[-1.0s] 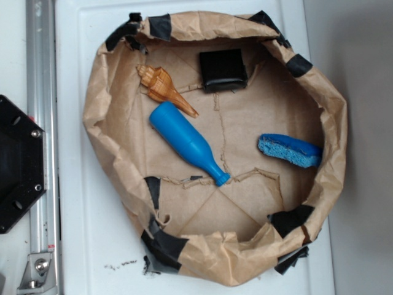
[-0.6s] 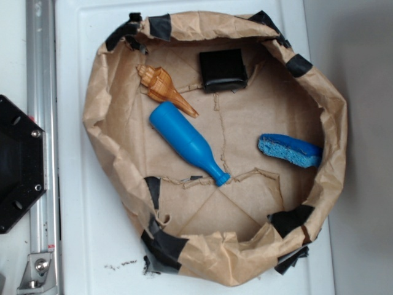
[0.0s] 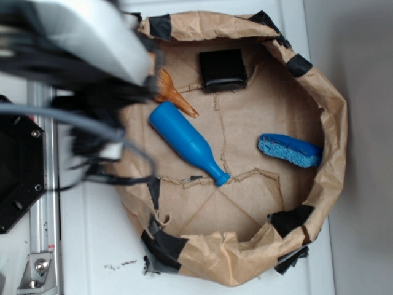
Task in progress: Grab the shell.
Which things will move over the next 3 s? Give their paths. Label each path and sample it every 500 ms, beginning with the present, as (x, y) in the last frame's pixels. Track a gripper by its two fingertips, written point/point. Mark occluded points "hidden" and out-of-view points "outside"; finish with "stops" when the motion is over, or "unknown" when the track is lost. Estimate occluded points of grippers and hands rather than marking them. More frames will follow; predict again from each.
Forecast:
blue plastic bottle: (186, 141) (186, 141) (192, 142) (201, 141) (206, 138) stops
blue sponge: (290, 150) (288, 154) (283, 165) stops
black robot gripper: (83, 117)/(107, 83) (162, 109)/(191, 76) (146, 103)/(174, 73) (145, 101)/(168, 76) (157, 97)/(172, 80) (162, 97)/(177, 80) (167, 97)/(182, 80)

